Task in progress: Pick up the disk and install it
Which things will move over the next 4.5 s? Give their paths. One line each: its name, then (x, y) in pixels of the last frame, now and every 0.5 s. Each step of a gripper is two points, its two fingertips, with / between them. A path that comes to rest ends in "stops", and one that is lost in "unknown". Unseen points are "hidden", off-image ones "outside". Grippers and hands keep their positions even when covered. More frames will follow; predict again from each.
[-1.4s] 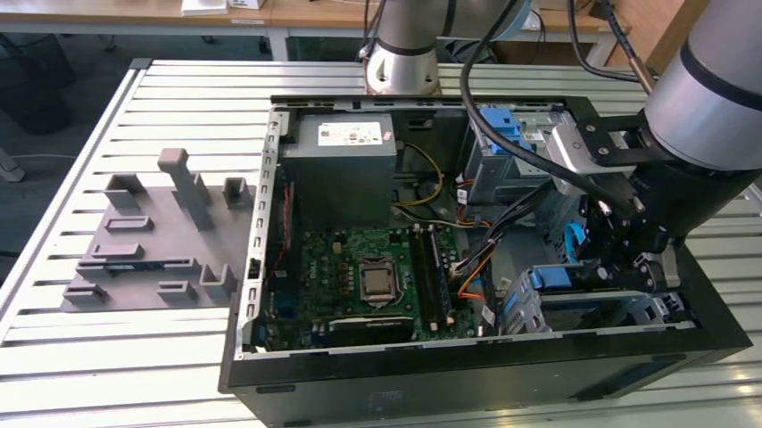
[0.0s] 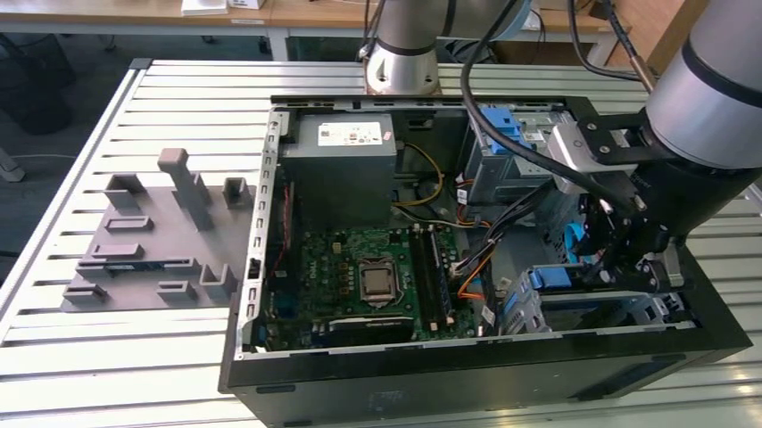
gripper: (587, 254)/(597, 279) (587, 253)/(598, 278) (588, 252)/(599, 277) (589, 251)/(600, 276) (591, 248)/(602, 274) (593, 247)/(604, 271) (597, 257)/(599, 261) stops

